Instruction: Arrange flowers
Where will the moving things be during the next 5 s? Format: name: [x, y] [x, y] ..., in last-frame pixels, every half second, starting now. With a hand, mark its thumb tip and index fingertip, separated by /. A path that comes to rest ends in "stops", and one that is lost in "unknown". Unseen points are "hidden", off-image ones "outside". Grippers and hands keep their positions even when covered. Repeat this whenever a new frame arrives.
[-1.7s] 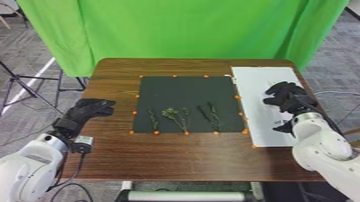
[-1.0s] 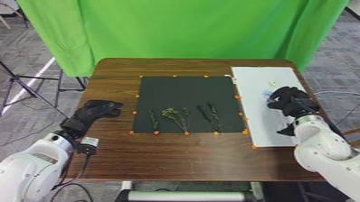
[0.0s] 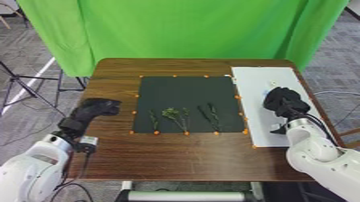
gray-blue flower: hidden hidden [170, 88] [131, 107] [131, 116] [137, 117] [144, 119] [147, 120] stops
left robot hand: [118, 112]/[121, 103] [67, 106]/[69, 96] [49, 103]/[49, 94] [73, 103]/[72, 96] [82, 101]/[82, 93] [87, 102]/[86, 93] [91, 102]/[90, 94] [94, 102]/[93, 94] [93, 104]/[92, 95] [92, 107]/[91, 98] [92, 108]/[91, 98]
right robot hand: [264, 105]/[266, 103] [221, 88]/[220, 85] [169, 86]/[168, 83] [130, 106]/[127, 102] [130, 115]/[126, 111] [135, 116]/[130, 111] [139, 116]/[134, 111] [141, 116]/[135, 109] [157, 86]/[151, 70] [214, 71]/[214, 54] [271, 94]/[275, 83]

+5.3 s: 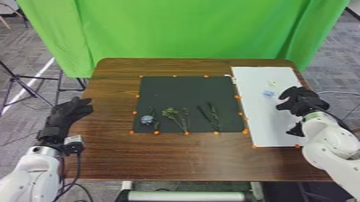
pink flower: hidden hidden hidden [216, 91] [178, 77] [156, 80] [151, 92] [152, 99] [154, 101] stops
left robot hand: [92, 109]/[92, 99] [93, 110]/[92, 100] [93, 108]/[92, 99] [93, 107]/[92, 97] [93, 105]/[93, 95] [98, 103]/[97, 93] [100, 102]/[100, 92] [102, 101]/[101, 92] [102, 101]/[101, 91] [101, 101]/[101, 92] [97, 105]/[98, 95]
right robot hand: [276, 107]/[279, 98] [286, 112]/[286, 109] [255, 105]/[254, 101] [224, 98]/[222, 93] [180, 83]/[178, 77] [158, 83]/[155, 78] [153, 95]/[149, 90] [154, 103]/[149, 97] [155, 107]/[150, 99] [159, 108]/[154, 98] [205, 69]/[205, 49]

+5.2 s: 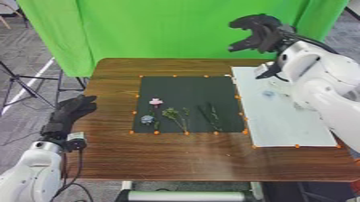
pale teal flower: [301, 104] [301, 104] [301, 104] hidden [284, 93] [212, 77] [162, 91] [156, 102] [160, 105] [165, 106] [170, 107]
right robot hand: [228, 49]/[229, 25] [296, 84]/[304, 72] [292, 105]/[298, 97] [292, 110]/[294, 103] [281, 93]/[282, 89] [209, 76]/[207, 72] [157, 90]/[154, 86] [152, 102]/[149, 97] [156, 105]/[153, 100] [161, 107]/[158, 101] [165, 108]/[162, 101]

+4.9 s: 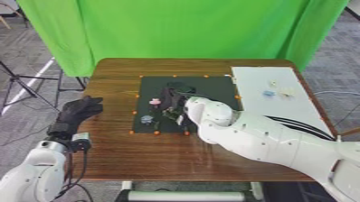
light blue flower: [269, 94] [269, 94] [269, 94] hidden hidden [269, 94] [267, 96] [258, 97] [220, 86] [181, 90] [176, 105]
left robot hand: [102, 108]/[103, 98] [103, 109]/[103, 99] [103, 108]/[104, 99] [100, 111]/[101, 101] [101, 113]/[101, 103] [100, 114]/[100, 104] [95, 107]/[95, 99] [87, 103]/[87, 95] [85, 102]/[84, 93] [89, 103]/[89, 94] [94, 106]/[93, 97]
right robot hand: [164, 108]/[161, 102] [168, 105]/[164, 97] [171, 96]/[168, 86] [203, 53]/[207, 35] [245, 72]/[253, 59] [259, 92]/[264, 81] [261, 105]/[264, 95] [256, 100]/[257, 96] [220, 87]/[220, 82] [183, 90]/[181, 85] [179, 103]/[177, 98]

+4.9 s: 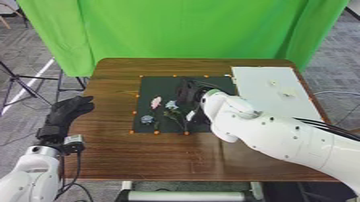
large white flower: [287, 92] [287, 92] [287, 92] [287, 92] hidden hidden hidden [287, 92] [275, 82] [237, 70] [205, 84]
left robot hand: [93, 106]/[93, 97] [96, 105]/[96, 97] [98, 105]/[97, 96] [98, 105]/[98, 96] [99, 106]/[98, 96] [99, 107]/[99, 97] [100, 109]/[100, 100] [102, 111]/[102, 101] [102, 110]/[102, 100] [103, 108]/[103, 98] [105, 107]/[105, 97]
right robot hand: [179, 103]/[177, 97] [179, 106]/[177, 100] [180, 106]/[177, 100] [183, 104]/[180, 96] [210, 90]/[210, 79] [253, 68]/[258, 53] [273, 86]/[278, 73] [285, 97]/[290, 87] [274, 88]/[279, 80] [240, 76]/[241, 67] [211, 87]/[207, 78]

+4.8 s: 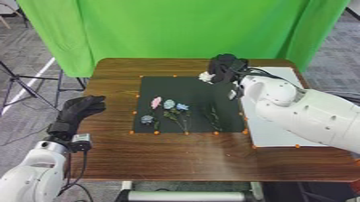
large white flower: [206, 77] [203, 94] [207, 99] [210, 98] stops
small white flower: hidden [272, 84] [272, 84] [272, 84] hidden hidden hidden hidden hidden hidden [263, 81]
right robot hand: [212, 81]/[209, 72] [209, 97]/[205, 87] [214, 102]/[208, 93] [218, 100]/[212, 89] [220, 95]/[214, 83] [229, 81]/[227, 70] [238, 67]/[240, 56] [251, 75]/[256, 65] [263, 84]/[268, 76] [262, 82]/[265, 75] [260, 80]/[262, 75]

